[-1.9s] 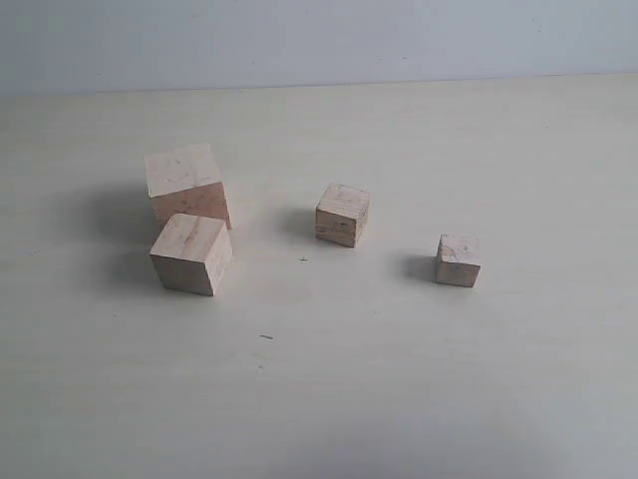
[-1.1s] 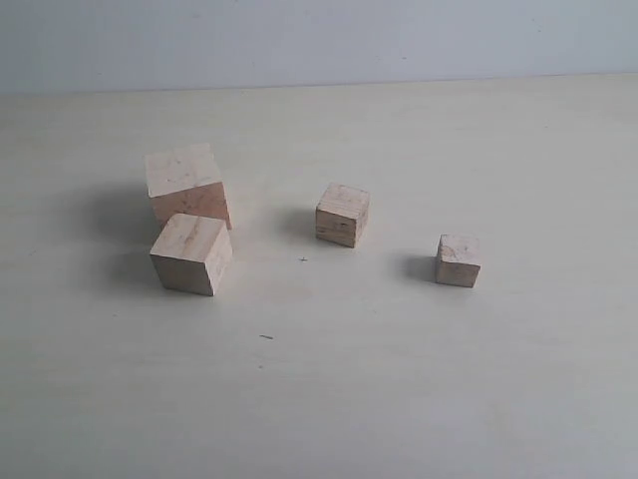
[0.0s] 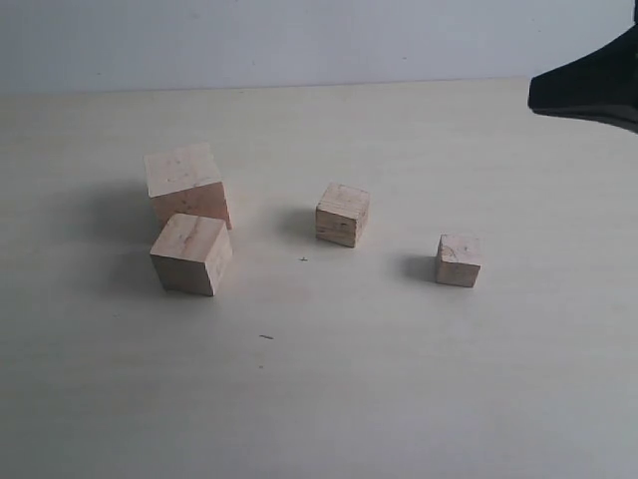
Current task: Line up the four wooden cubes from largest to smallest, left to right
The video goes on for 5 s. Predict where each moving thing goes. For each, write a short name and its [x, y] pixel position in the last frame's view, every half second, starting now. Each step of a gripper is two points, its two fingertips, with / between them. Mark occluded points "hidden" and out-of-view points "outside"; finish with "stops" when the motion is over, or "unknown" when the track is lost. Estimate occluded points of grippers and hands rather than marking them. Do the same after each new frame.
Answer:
largest wooden cube: [187, 190] [187, 190] [187, 190] [187, 190] [185, 191] [175, 198] [154, 214] [119, 259] [112, 272] stops
second-largest wooden cube: [191, 254] [191, 254] [191, 254] [191, 254] [191, 254] [191, 255] [191, 258] [194, 267] stops
robot's right gripper: [532, 92]/[532, 92] [357, 190]/[373, 208] [256, 113]/[299, 142] [192, 132]/[241, 152] [184, 144]/[231, 164] [160, 134]/[206, 154] [139, 146]/[184, 161] [98, 238]/[145, 232] [124, 189]/[144, 181] [86, 325]/[86, 325] [121, 326]/[122, 326]

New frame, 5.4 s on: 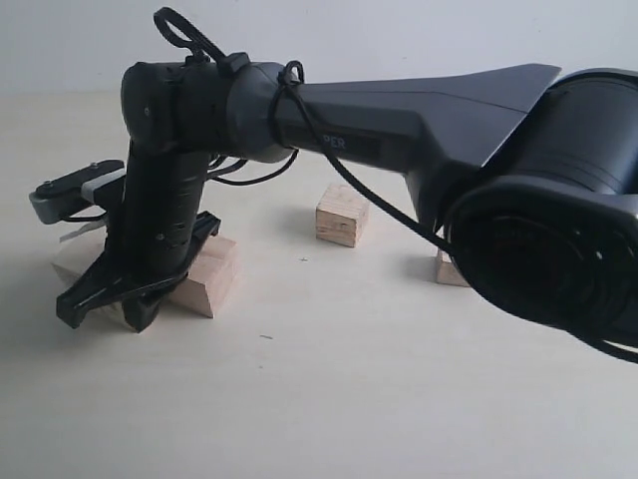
largest wooden cube: [113, 272] [123, 259] [131, 247] [134, 244] [137, 241] stops
second-largest wooden cube: [196, 270] [198, 270] [200, 269] [202, 269] [204, 268] [206, 267] [206, 267] [211, 262] [243, 248] [250, 238] [216, 245]
robot's right gripper: [132, 326]/[133, 326] [90, 317]/[91, 316] [132, 289]/[132, 288] [155, 281]/[156, 281] [140, 226]/[140, 226] [221, 238]/[232, 225] [193, 282]/[242, 218] [207, 298]/[240, 254] [273, 264]/[285, 219] [272, 266]/[275, 222] [234, 275]/[237, 231]

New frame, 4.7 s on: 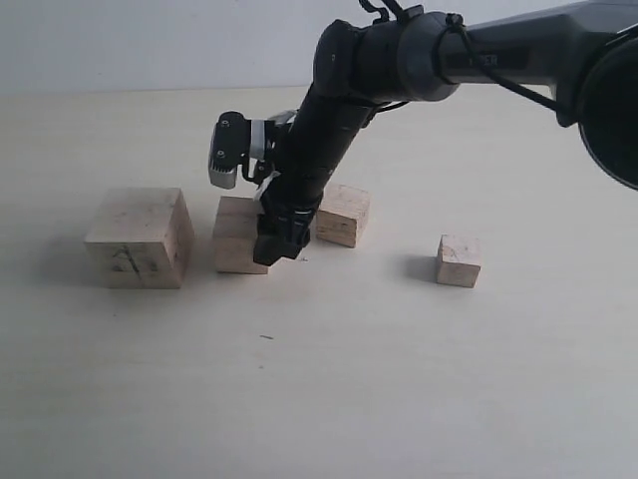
second-largest wooden cube: [242, 236] [206, 247] stops
robot's right gripper: [261, 262]/[266, 220] [229, 275]/[232, 231] [225, 274]/[229, 230] [225, 274]/[228, 230] [221, 289]/[228, 233] [226, 249]/[244, 188] [252, 224]/[283, 169] [337, 188]/[380, 143] [329, 200]/[367, 152] [322, 228]/[353, 183] [329, 226]/[349, 195]

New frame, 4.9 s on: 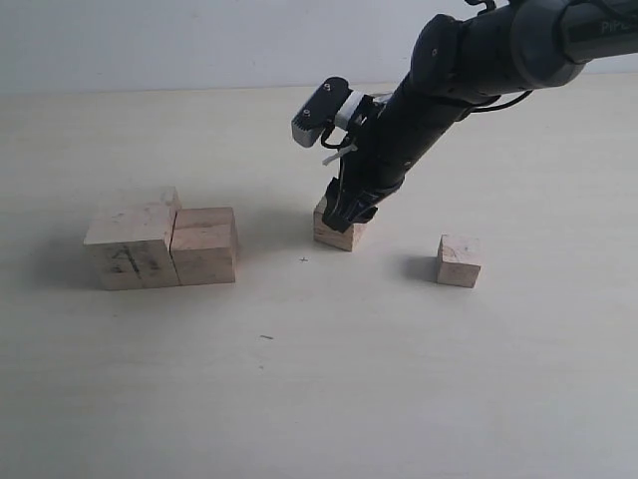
second-smallest wooden cube: [339, 221] [317, 226] [296, 232] [273, 241] [256, 249] [249, 249] stops
robot's right gripper: [329, 225]/[349, 194] [328, 229]/[346, 198] [292, 249]/[300, 211] [267, 254]/[270, 215] [249, 265]/[249, 225] [245, 262]/[248, 223] [244, 262]/[248, 222] [241, 280]/[247, 221] [237, 235]/[256, 171] [361, 181]/[362, 181] [467, 207]/[477, 206]

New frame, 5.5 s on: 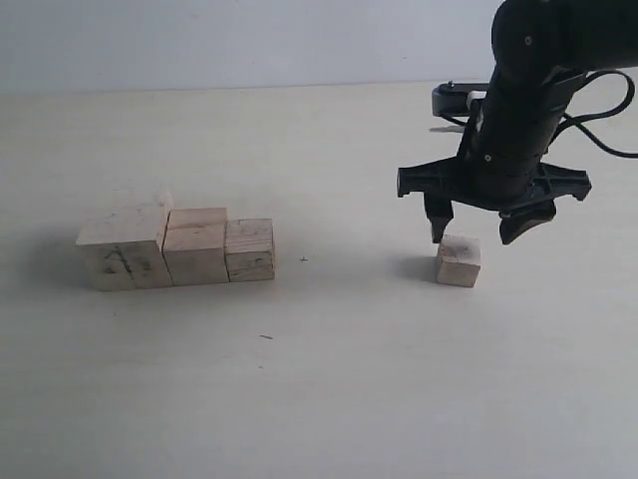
smallest wooden cube: [458, 260] [456, 259] [453, 254] [394, 215] [347, 233] [322, 248] [310, 251] [301, 250] [295, 251] stops
robot's right gripper: [435, 234]/[502, 236] [422, 255]/[488, 259] [430, 262]/[471, 259] [387, 224]/[401, 195] [349, 260]/[347, 227] [317, 271]/[315, 238] [313, 275]/[312, 243] [300, 271]/[300, 239] [293, 274]/[293, 240] [291, 276]/[293, 229] [295, 227]/[305, 185]

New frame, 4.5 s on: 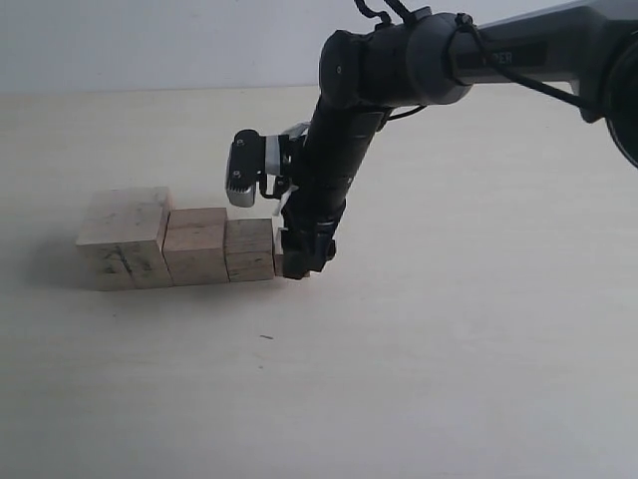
robot's right gripper: [291, 276]/[293, 229] [295, 227]/[305, 185] [326, 225]/[326, 225] [326, 248]/[326, 248] [317, 253]/[317, 253] [316, 253]/[316, 253] [314, 254]/[314, 253] [341, 195]/[341, 195] [364, 115]/[365, 115] [407, 34]/[408, 34] outside

